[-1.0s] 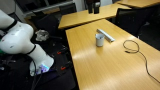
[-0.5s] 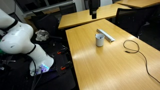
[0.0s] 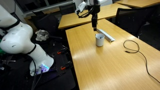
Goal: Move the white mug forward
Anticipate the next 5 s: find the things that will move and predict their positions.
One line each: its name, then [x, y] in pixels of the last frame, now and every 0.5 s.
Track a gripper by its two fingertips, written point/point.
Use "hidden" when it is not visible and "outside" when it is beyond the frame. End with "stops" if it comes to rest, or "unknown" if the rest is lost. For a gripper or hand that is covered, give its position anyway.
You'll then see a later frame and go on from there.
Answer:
white mug: [100, 40] [100, 40] [100, 40] [100, 40] [99, 40] [99, 41] [100, 43] stops
gripper: [96, 30]/[96, 24] [91, 39]/[94, 34] [93, 41]/[96, 36] [96, 41]/[99, 38] [97, 42]/[98, 41] [98, 42]/[98, 41] [99, 43]/[100, 42] [97, 43]/[98, 43] [95, 43]/[97, 39] [96, 47]/[99, 41] [97, 47]/[98, 44]

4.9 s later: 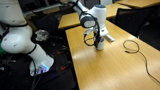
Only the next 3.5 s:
white mug: [100, 43] [99, 44] [99, 44] [99, 48] [92, 53] [92, 53] stops
gripper: [97, 47]/[99, 43] [98, 46]/[98, 45] [98, 47]/[98, 46] [97, 51]/[97, 50] [91, 56]/[91, 55] [90, 57]/[90, 56] [90, 57]/[91, 55] [90, 51]/[93, 44]

